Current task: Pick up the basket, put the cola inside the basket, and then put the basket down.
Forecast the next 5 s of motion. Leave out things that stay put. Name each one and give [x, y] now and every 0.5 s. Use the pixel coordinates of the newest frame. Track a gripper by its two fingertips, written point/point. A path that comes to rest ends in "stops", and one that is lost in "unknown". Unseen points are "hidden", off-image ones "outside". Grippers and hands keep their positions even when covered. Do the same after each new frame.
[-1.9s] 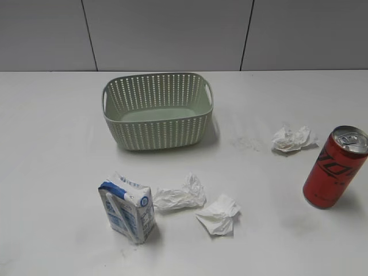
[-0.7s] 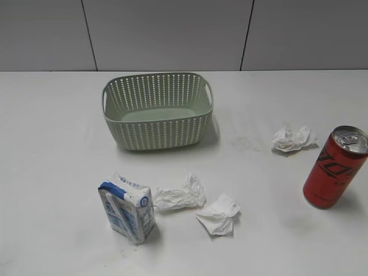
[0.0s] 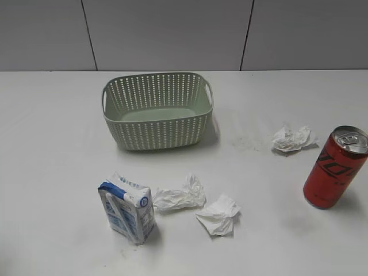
green plastic basket: [158, 111] [158, 111] [158, 111] [158, 111] [158, 111] [158, 111] [158, 82] [166, 75] [188, 108] [201, 129] [202, 135]
robot's left gripper: outside outside [53, 70]/[86, 67] [85, 89]/[114, 88] [97, 113]/[119, 112] [109, 113]/[109, 113] [107, 91]/[107, 91] [105, 74]/[105, 74] [123, 81]/[123, 81] [131, 120]/[131, 120] [134, 117]/[134, 117]
robot's right gripper: outside outside outside outside outside outside outside outside outside outside [339, 136]/outside

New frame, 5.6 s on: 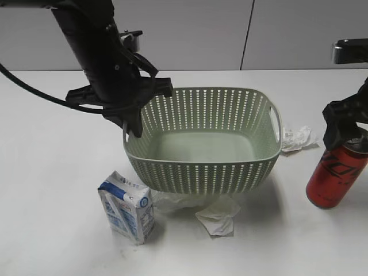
green plastic basket: [203, 141] [206, 143] [207, 144] [208, 146] [208, 148] [193, 149] [186, 150] [174, 128] [163, 89] [166, 94] [172, 102]
red cola can: [338, 167] [338, 168] [300, 137] [254, 99] [226, 114] [214, 130] [209, 137] [190, 106] [152, 67] [138, 74] [150, 81]
robot's left gripper: [139, 132]/[139, 132] [144, 138]/[144, 138] [149, 132]/[149, 132] [149, 140]/[149, 140] [148, 140]/[148, 140] [139, 139]/[139, 139] [130, 140]/[130, 140] [126, 133]/[126, 133] [105, 97]/[105, 97] [124, 92]/[124, 92] [130, 101]/[130, 101]
robot's right gripper: [332, 145]/outside [324, 158]/[358, 157] [339, 125]/outside [275, 13]/[311, 6] [207, 105]/[235, 91] [199, 123]/[226, 109] [188, 102]/[221, 88] [247, 4]/[285, 3] [343, 65]/outside outside outside

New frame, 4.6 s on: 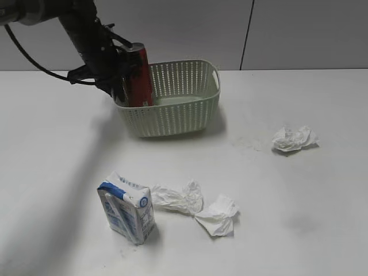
green plastic basket: [167, 98] [173, 103] [177, 106] stops
red cola can: [137, 79] [153, 81] [164, 83] stops
robot's left gripper: [124, 96]/[124, 96] [131, 101]/[133, 101] [118, 93]/[148, 89] [76, 22]/[108, 19] outside outside outside outside stops

